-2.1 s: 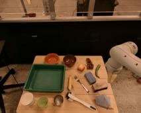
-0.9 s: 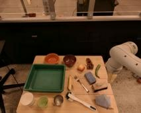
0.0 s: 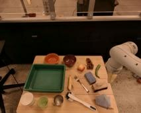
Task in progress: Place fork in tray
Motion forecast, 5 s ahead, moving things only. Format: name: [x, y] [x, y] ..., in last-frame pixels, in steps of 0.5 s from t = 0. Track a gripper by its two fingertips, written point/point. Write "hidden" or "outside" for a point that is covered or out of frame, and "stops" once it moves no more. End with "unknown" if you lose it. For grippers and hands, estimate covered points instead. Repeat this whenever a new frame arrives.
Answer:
robot's right gripper: [109, 82]/[105, 66] [103, 83]/[100, 67] [92, 84]/[91, 69] [87, 87]/[86, 73] [87, 88]/[86, 73] [85, 90]/[83, 75] [83, 92]/[80, 77] [83, 93]/[79, 79] [83, 94]/[80, 80] [81, 94]/[78, 80] [81, 94]/[79, 80]

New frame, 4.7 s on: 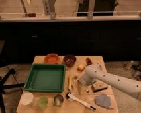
metal fork: [82, 84] [82, 84] [82, 84] [81, 84] [82, 86] [82, 88] [83, 88] [82, 86] [79, 84] [72, 81] [66, 79]
robot's right gripper: [81, 94]/[78, 80] [81, 94]/[79, 80] [81, 94]/[79, 80] [81, 92]/[79, 82] [81, 87]/[80, 86] [81, 87]/[81, 87] [81, 87]/[81, 87] [81, 86]/[81, 85] [79, 84]/[79, 83] [71, 81]/[71, 80] [64, 79]/[64, 78]

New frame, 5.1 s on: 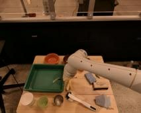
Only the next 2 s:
metal fork: [65, 79] [57, 80] [56, 79] [55, 78] [52, 81]
robot's right gripper: [64, 79]/[63, 78] [57, 80]/[56, 79] [57, 80]/[56, 79] [55, 79]/[55, 78] [50, 77]/[50, 76]

